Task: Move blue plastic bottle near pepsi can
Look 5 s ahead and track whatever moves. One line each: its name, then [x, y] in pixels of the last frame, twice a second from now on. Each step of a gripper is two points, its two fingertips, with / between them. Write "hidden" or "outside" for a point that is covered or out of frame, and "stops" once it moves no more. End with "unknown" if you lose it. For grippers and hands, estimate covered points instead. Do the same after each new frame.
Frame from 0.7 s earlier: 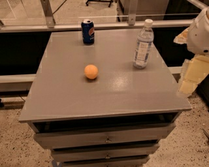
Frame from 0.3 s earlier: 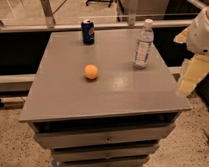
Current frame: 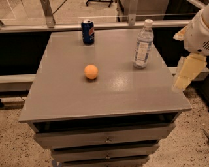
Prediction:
clear plastic bottle with blue label: [143, 45] [143, 45] [143, 45] [143, 45] [142, 45] [144, 40] [146, 35] [139, 35] [117, 33] [99, 29] [96, 26]
robot gripper: [176, 90]/[174, 38] [162, 79]/[170, 35] [151, 71]/[162, 36] [141, 65]/[152, 38] [131, 60]/[141, 40] [134, 48]/[139, 39] [137, 44]/[141, 34] [130, 44]/[135, 34] [109, 40]/[113, 31] [90, 33]/[96, 27] [88, 30]/[93, 24]

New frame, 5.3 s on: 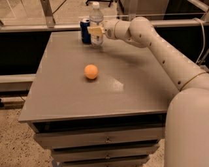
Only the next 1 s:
robot gripper: [88, 29]/[93, 23] [88, 31]/[95, 24] [87, 35]/[96, 23]

